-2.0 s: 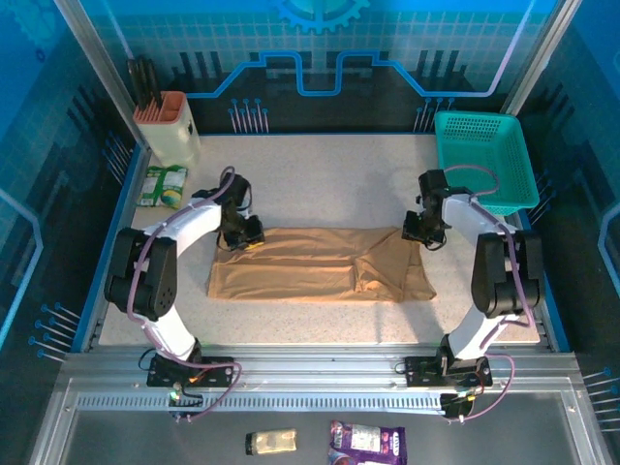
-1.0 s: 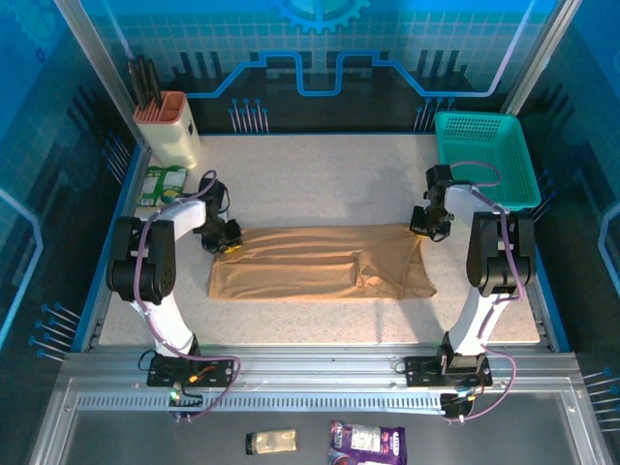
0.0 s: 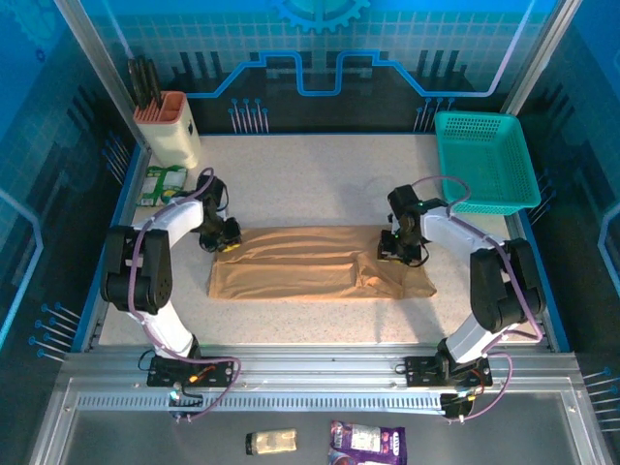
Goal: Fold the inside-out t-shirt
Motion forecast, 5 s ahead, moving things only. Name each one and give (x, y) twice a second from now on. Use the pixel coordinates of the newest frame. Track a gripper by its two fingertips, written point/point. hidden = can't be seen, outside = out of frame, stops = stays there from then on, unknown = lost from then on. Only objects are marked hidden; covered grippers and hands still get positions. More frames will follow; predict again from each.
tan t-shirt: (321, 263) (319, 263) (317, 262) (317, 262) (317, 262) (317, 262) (329, 262) (337, 262) (338, 262) stops
robot's left gripper: (233, 247)/(236, 245) (226, 253)/(229, 251) (225, 252)/(229, 249) (225, 251)/(229, 249) (225, 251)/(229, 249) (224, 250)/(229, 247) (222, 243)/(226, 240) (228, 269)/(231, 267) (232, 269)/(235, 267) (232, 269)/(235, 267) (238, 258)/(241, 256)
robot's right gripper: (383, 259)/(392, 261) (381, 261)/(391, 263) (403, 250)/(427, 254) (401, 261)/(421, 264) (403, 265)/(417, 267) (409, 265)/(411, 265) (420, 261)/(420, 261) (427, 249)/(428, 249) (378, 249)/(379, 249) (417, 247)/(418, 247) (427, 246)/(444, 249)

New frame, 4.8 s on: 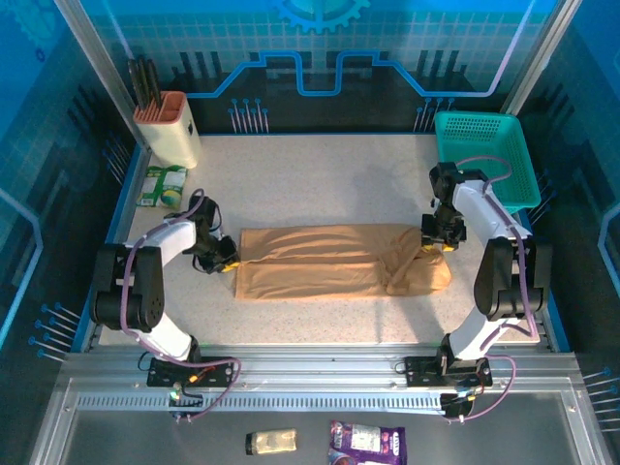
tan t-shirt: (342, 262) (343, 262) (338, 261) (331, 261) (319, 261) (301, 263) (292, 264) (287, 265) stops
robot's left gripper: (234, 266)/(237, 264) (245, 254)/(249, 253) (246, 255)/(249, 254) (236, 268)/(238, 267) (237, 269)/(239, 268) (237, 269)/(239, 268) (237, 269)/(239, 268) (237, 269)/(239, 268) (237, 269)/(239, 268) (231, 262)/(237, 259) (239, 259)/(246, 256)
robot's right gripper: (429, 247)/(442, 249) (417, 251)/(450, 261) (418, 259)/(437, 266) (419, 253)/(419, 253) (352, 242)/(352, 242) (293, 244)/(294, 244) (273, 253)/(273, 253) (264, 255)/(265, 255) (267, 247)/(268, 246) (241, 251)/(257, 251) (272, 231)/(285, 228)

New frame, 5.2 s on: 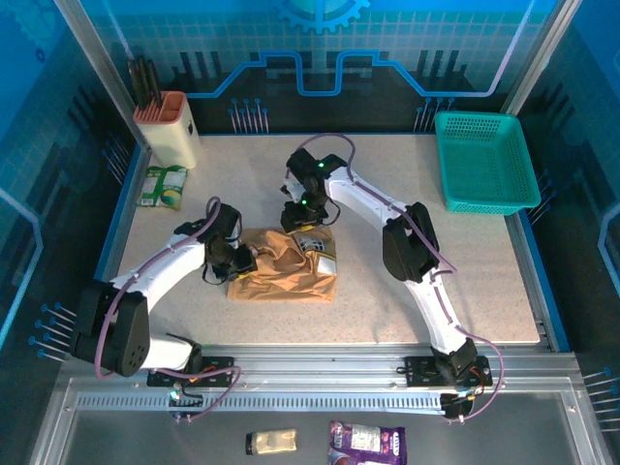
tan t-shirt: (284, 265) (298, 265) (309, 273) (313, 276) (313, 276) (313, 275) (313, 271) stops
robot's left gripper: (247, 273)/(253, 271) (255, 273)/(259, 271) (274, 228)/(278, 226) (278, 242)/(286, 239) (293, 249)/(304, 247) (291, 247)/(291, 247) (261, 243)/(261, 243) (262, 234)/(263, 234) (261, 216)/(268, 213) (276, 265)/(283, 262) (277, 265)/(277, 265)
robot's right gripper: (288, 233)/(299, 231) (330, 258)/(337, 259) (336, 285)/(345, 286) (332, 258)/(343, 258) (332, 258)/(333, 258) (333, 257)/(334, 257) (342, 234)/(342, 234) (345, 222)/(346, 223) (343, 226)/(354, 228) (348, 272)/(358, 273) (352, 276)/(353, 276)

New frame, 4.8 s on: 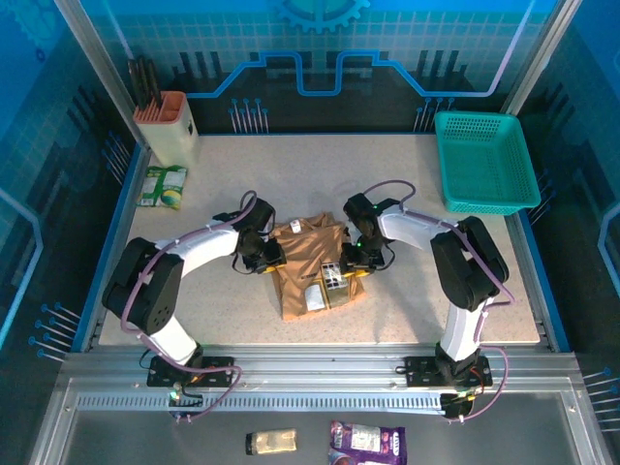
robot's left gripper: (274, 268)/(282, 265) (271, 270)/(271, 270) (259, 245)/(268, 241) (263, 233)/(273, 231) (269, 231)/(270, 231) (264, 222)/(276, 222) (271, 230)/(283, 236) (269, 230)/(269, 230) (262, 223)/(270, 227) (260, 239)/(275, 235) (265, 247)/(279, 241)
robot's right gripper: (346, 275)/(355, 275) (355, 282)/(356, 282) (346, 238)/(354, 238) (326, 227)/(337, 224) (328, 221)/(328, 220) (330, 219)/(331, 219) (330, 208)/(341, 207) (323, 221)/(328, 221) (325, 227)/(327, 227) (328, 216)/(339, 217) (335, 226)/(348, 227)

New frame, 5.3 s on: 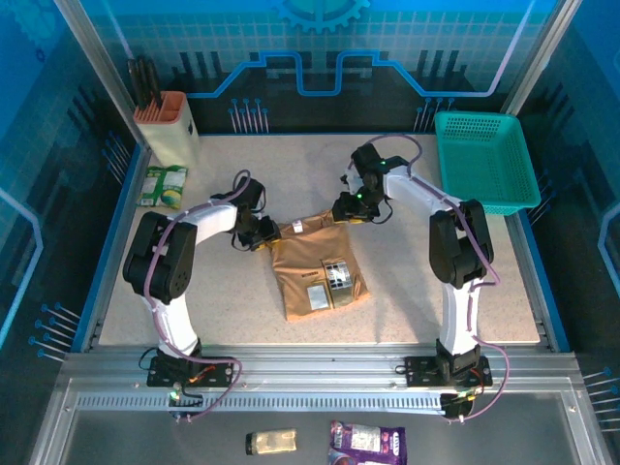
tan t-shirt: (315, 265) (315, 262) (316, 259) (315, 258) (315, 258) (315, 258) (317, 212) (319, 166) (317, 184) (314, 219) (311, 246)
robot's left gripper: (267, 245)/(277, 240) (270, 243)/(271, 242) (280, 226)/(280, 226) (279, 227)/(280, 227) (279, 227)/(279, 227) (279, 227)/(279, 227) (279, 199)/(279, 199) (280, 147)/(280, 147) (280, 185)/(280, 185) (280, 232)/(280, 232) (281, 227)/(281, 227)
robot's right gripper: (337, 221)/(349, 222) (342, 223)/(355, 223) (342, 226)/(357, 226) (343, 232)/(356, 233) (341, 232)/(347, 234) (341, 234)/(342, 234) (344, 203)/(345, 203) (349, 144)/(350, 144) (353, 194)/(353, 194) (342, 251)/(342, 250) (344, 248)/(345, 248)

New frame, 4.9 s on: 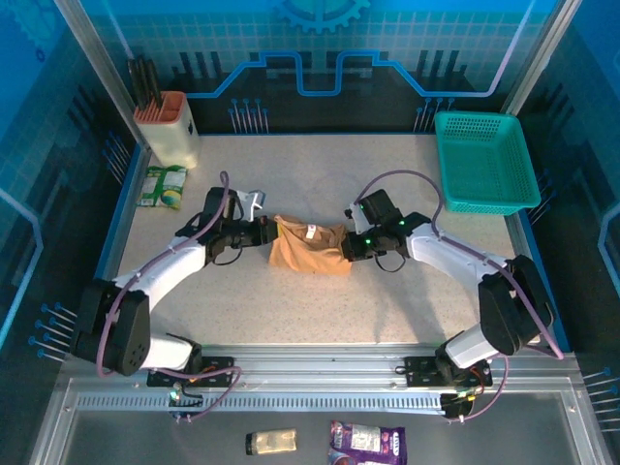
robot's left gripper: (279, 231)/(280, 231) (283, 227)/(283, 227) (270, 223)/(280, 221) (287, 222)/(288, 222) (292, 220)/(298, 219) (285, 228)/(289, 228) (281, 254)/(283, 253) (289, 226)/(293, 226) (284, 234)/(291, 232) (273, 234)/(285, 232) (285, 238)/(287, 237)
robot's right gripper: (345, 252)/(345, 252) (346, 248)/(346, 248) (346, 246)/(355, 246) (330, 226)/(337, 228) (351, 233)/(354, 234) (322, 214)/(327, 215) (309, 230)/(313, 232) (316, 237)/(322, 238) (335, 265)/(340, 266) (342, 251)/(348, 252) (346, 250)/(352, 252)

